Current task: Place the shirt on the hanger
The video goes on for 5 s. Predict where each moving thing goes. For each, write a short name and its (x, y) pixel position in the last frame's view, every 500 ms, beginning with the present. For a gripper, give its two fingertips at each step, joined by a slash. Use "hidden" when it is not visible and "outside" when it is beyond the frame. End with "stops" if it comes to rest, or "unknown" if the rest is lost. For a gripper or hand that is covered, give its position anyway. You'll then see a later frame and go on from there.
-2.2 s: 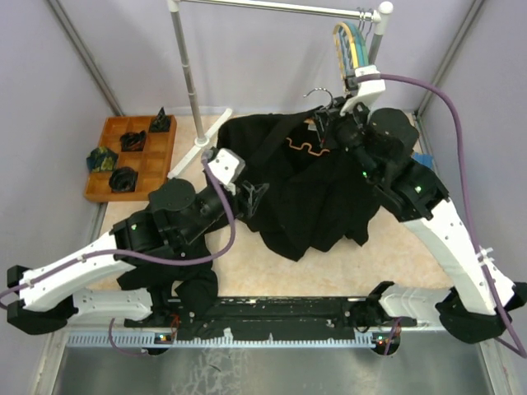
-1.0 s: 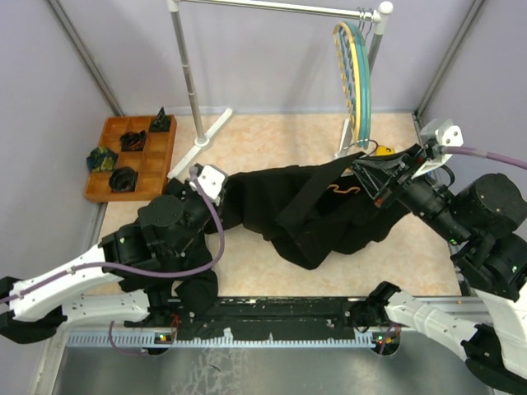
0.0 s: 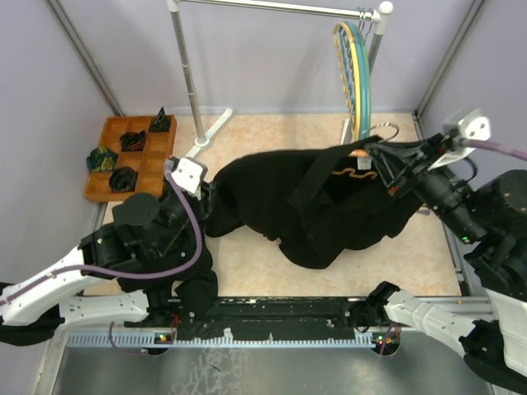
black collared shirt: (317, 200) (339, 171) (330, 221) (326, 228) (325, 229) (316, 229) (291, 235) (285, 249) (286, 251) (289, 232) (288, 220)
orange hanger: (359, 161) (393, 112) (329, 176) (321, 193) (320, 194) (295, 199) (268, 208) (275, 230) (277, 235) (281, 198) (257, 173)
robot's left gripper: (207, 170)/(221, 177) (172, 134)/(207, 158) (240, 157)/(263, 194) (279, 180)/(287, 210) (295, 192)/(298, 205) (273, 204)/(274, 208) (236, 212)/(237, 217) (248, 235)/(248, 239) (247, 236)/(247, 240) (231, 184)/(253, 216) (202, 181)/(234, 196)
robot's right gripper: (367, 140)/(367, 140) (403, 84)/(404, 83) (322, 158)/(323, 157) (319, 173)/(320, 172) (314, 176)/(314, 175) (320, 186)/(328, 171) (338, 215)/(351, 187) (327, 241)/(331, 215) (321, 244)/(321, 241) (332, 206)/(334, 203) (304, 162)/(308, 159)

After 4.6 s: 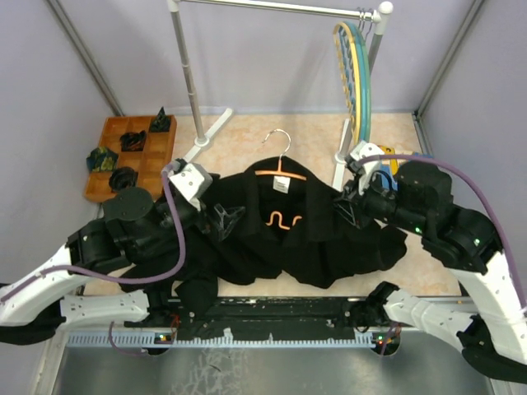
black collared shirt: (290, 229) (288, 218) (291, 204) (295, 188) (298, 104) (281, 137) (274, 137) stops
orange hanger: (282, 191) (252, 170) (264, 145) (281, 118) (295, 23) (262, 66) (263, 54) (269, 43) (270, 54) stops
robot's left gripper: (222, 179)/(248, 207) (200, 180)/(232, 195) (216, 182)/(239, 214) (214, 178)/(236, 212) (204, 176)/(231, 202) (210, 197)/(238, 214) (212, 208)/(238, 223) (216, 212)/(242, 227) (221, 214)/(247, 228) (232, 212)/(258, 220) (220, 200)/(246, 204)
robot's right gripper: (329, 200)/(331, 197) (300, 155)/(303, 151) (314, 180)/(316, 176) (329, 136)/(333, 133) (347, 48)/(352, 45) (296, 82)/(300, 80) (289, 69)/(293, 67) (291, 63)/(295, 61) (281, 98)/(305, 87) (322, 175)/(348, 160) (308, 241)/(322, 236)

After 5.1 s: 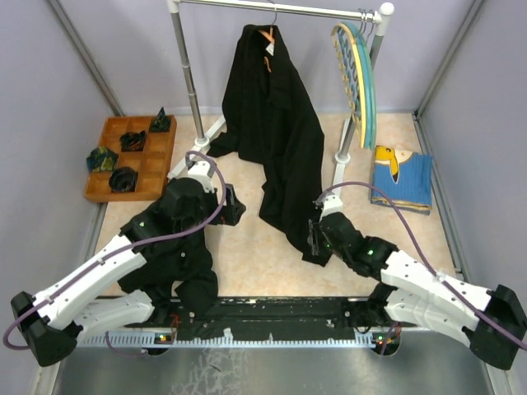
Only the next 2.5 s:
black collared shirt: (276, 136) (272, 133) (265, 120) (263, 110) (265, 114) (263, 117)
robot's left gripper: (217, 203)/(243, 206) (209, 210)/(235, 213) (207, 212)/(233, 215) (211, 218)/(237, 219) (209, 220)/(237, 218) (192, 211)/(221, 209)
robot's right gripper: (309, 239)/(318, 236) (298, 224)/(304, 223) (255, 184)/(264, 184) (253, 165)/(269, 164) (267, 210)/(291, 203) (289, 236)/(316, 226)

